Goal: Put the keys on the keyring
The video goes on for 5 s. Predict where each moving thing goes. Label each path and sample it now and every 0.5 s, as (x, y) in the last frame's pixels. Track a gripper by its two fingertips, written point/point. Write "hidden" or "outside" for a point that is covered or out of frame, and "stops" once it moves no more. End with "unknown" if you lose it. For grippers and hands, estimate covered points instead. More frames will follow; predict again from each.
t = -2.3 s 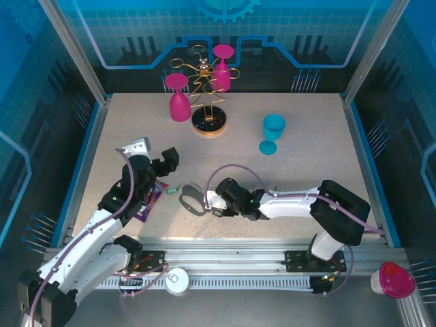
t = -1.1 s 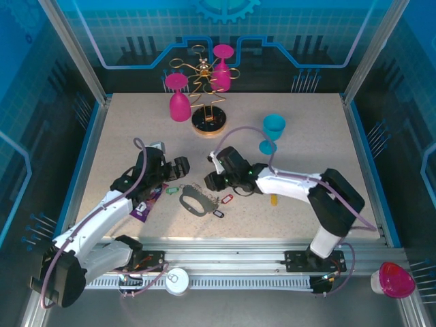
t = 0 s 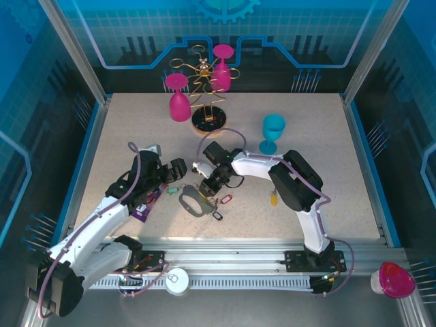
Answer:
metal keyring plate: (197, 201) (202, 201) (204, 198) (203, 191) (206, 192) (209, 193) (213, 199) stops
key with green tag: (173, 190) (182, 188) (187, 186) hidden hidden (202, 179) (209, 178) stops
key with red tag: (226, 199) (225, 199) (220, 204) (207, 214) (211, 213) (215, 213) (218, 216) hidden hidden hidden hidden
key with black tag: (217, 215) (219, 217) (216, 218) (205, 221) (212, 217) (217, 215) (217, 220) stops
robot's left gripper: (160, 171)/(181, 165) (159, 171)/(181, 165) (160, 172)/(182, 166) (177, 161)/(190, 167) (192, 175)/(199, 185) (184, 169)/(198, 174) (186, 169)/(199, 171) stops
robot's right gripper: (203, 195)/(203, 194) (207, 192)/(207, 192) (213, 195)/(213, 194) (209, 186)/(209, 186) (211, 185)/(212, 185) (214, 189)/(215, 189) (223, 194)/(223, 194) (225, 196)/(227, 196) (226, 197)/(231, 194) (228, 201)/(233, 200) (226, 201)/(231, 200)

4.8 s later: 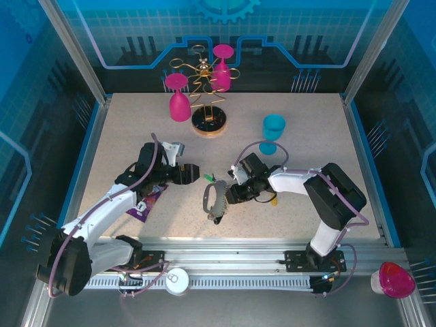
metal keyring plate: (215, 200) (215, 200) (214, 200) (214, 200) (213, 200) (211, 201) (209, 202) (206, 202) (204, 202) (204, 202) (209, 202)
robot's right gripper: (227, 201)/(231, 200) (226, 200)/(229, 200) (224, 200)/(226, 200) (222, 200)/(225, 199) (224, 198)/(225, 198) (226, 199)/(227, 198) (220, 198)/(221, 198) (217, 200)/(218, 199) (215, 201)/(217, 199) (215, 200)/(216, 200) (217, 197)/(217, 197)

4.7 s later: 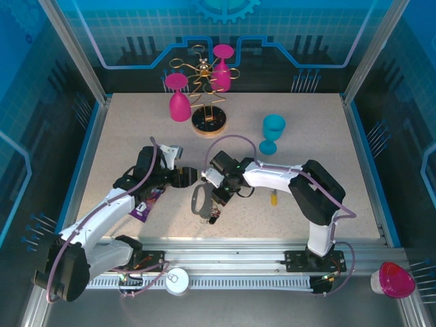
metal keyring plate: (204, 202) (213, 202) (212, 200) (211, 197) (209, 197) (212, 200) (213, 200) stops
key with red tag: (215, 215) (219, 220) (218, 220) (218, 220) (212, 223) (221, 218) (217, 220) (218, 221) (222, 221) stops
key with black tag: (213, 220) (225, 217) (222, 222) (219, 227) (210, 231) (222, 228) (218, 225) (218, 227) (220, 229) (222, 231) (217, 231)
robot's left gripper: (184, 171)/(197, 173) (185, 170)/(195, 173) (199, 182)/(202, 189) (206, 186)/(207, 194) (207, 187)/(208, 194) (207, 192)/(207, 192) (208, 195)/(208, 195) (209, 197)/(209, 197) (209, 199)/(209, 199) (207, 191)/(208, 199) (211, 194)/(212, 202)
robot's right gripper: (216, 200)/(216, 199) (218, 196)/(218, 195) (215, 191)/(215, 190) (213, 190)/(213, 189) (210, 192)/(210, 192) (212, 196)/(214, 189) (221, 197)/(222, 189) (214, 201)/(214, 195) (214, 199)/(214, 198) stops

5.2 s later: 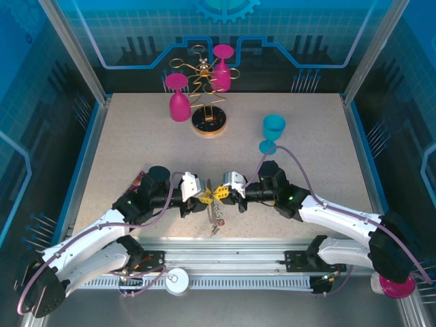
metal keyring plate: (213, 202) (214, 204) (211, 203) (212, 204) (214, 204) (213, 204) (207, 206) (193, 212) (186, 214) stops
key with green tag: hidden hidden (218, 191) hidden hidden hidden (209, 187) hidden hidden (183, 188) (183, 188)
key with red tag: (221, 222) (225, 224) (208, 223) (214, 222) (220, 222) (219, 222) (212, 221) (193, 221) (184, 221) stops
key with black tag: (215, 231) (230, 230) (202, 227) (212, 230) (221, 232) (217, 234) (212, 233) (201, 232) (197, 231) stops
robot's left gripper: (211, 194)/(213, 201) (212, 196)/(212, 196) (208, 197)/(208, 198) (209, 200)/(209, 200) (208, 200)/(208, 200) (209, 200)/(209, 200) (209, 200)/(209, 201) (209, 199)/(209, 200) (187, 177)/(198, 182) (165, 196)/(174, 192) (169, 200)/(176, 198)
robot's right gripper: (215, 195)/(215, 195) (215, 197)/(216, 192) (222, 200)/(223, 195) (220, 200)/(220, 194) (219, 204)/(219, 202) (216, 206)/(217, 201) (216, 206)/(216, 199) (216, 206)/(217, 199) (220, 202)/(222, 195) stops

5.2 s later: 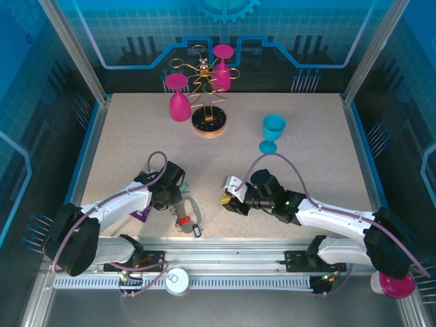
metal keyring plate: (185, 214) (185, 214) (185, 214) (185, 214) (185, 214) (185, 214) (185, 215) (185, 215) (185, 214) (185, 206) (200, 188)
key with red tag: (184, 221) (184, 221) (183, 220) (183, 220) (183, 220) (183, 220) (183, 221) (183, 221) (183, 220) (190, 209) (212, 187)
key with black tag: (197, 231) (197, 231) (197, 231) (197, 231) (197, 230) (198, 230) (198, 230) (198, 230) (198, 230) (200, 222) (216, 198)
robot's left gripper: (167, 200)/(174, 197) (168, 214)/(177, 211) (170, 213)/(177, 212) (172, 211)/(177, 210) (173, 211)/(177, 210) (172, 211)/(177, 211) (173, 209)/(174, 209) (165, 218)/(172, 215) (170, 220)/(176, 217) (175, 215)/(175, 215) (196, 181)/(196, 181)
robot's right gripper: (221, 201)/(224, 195) (222, 201)/(224, 195) (222, 201)/(224, 194) (222, 201)/(225, 195) (222, 201)/(225, 195) (222, 201)/(225, 194) (223, 201)/(225, 194) (223, 202)/(225, 195) (223, 202)/(225, 195) (223, 202)/(225, 196) (232, 189)/(235, 184)

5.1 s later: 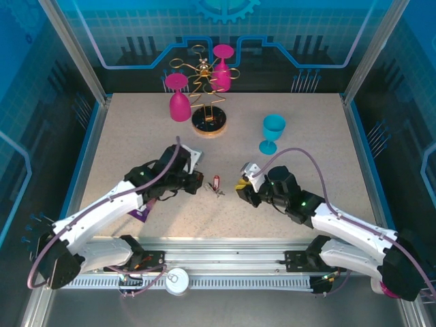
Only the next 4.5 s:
metal keyring plate: (202, 185) (212, 195) (217, 203) (217, 204) stops
key with red tag: (216, 183) (210, 213) (213, 222) (217, 226) (219, 226) (216, 225) (212, 224) (212, 225) (214, 226) (217, 227)
key with black tag: (219, 193) (204, 216) (204, 228) (213, 234) stops
robot's left gripper: (201, 179)/(201, 179) (212, 192)/(212, 192) (216, 200)/(216, 201) (218, 202)/(218, 202) (219, 202)/(219, 202) (218, 202)/(218, 202) (217, 200)/(217, 200) (216, 202)/(216, 202) stops
robot's right gripper: (236, 187)/(239, 182) (240, 185)/(243, 181) (229, 203)/(230, 197) (223, 204)/(223, 198) (221, 203)/(221, 200) (221, 203)/(221, 202) (225, 203)/(227, 196) (224, 205)/(225, 199) (219, 205)/(219, 200) (218, 204)/(218, 203)

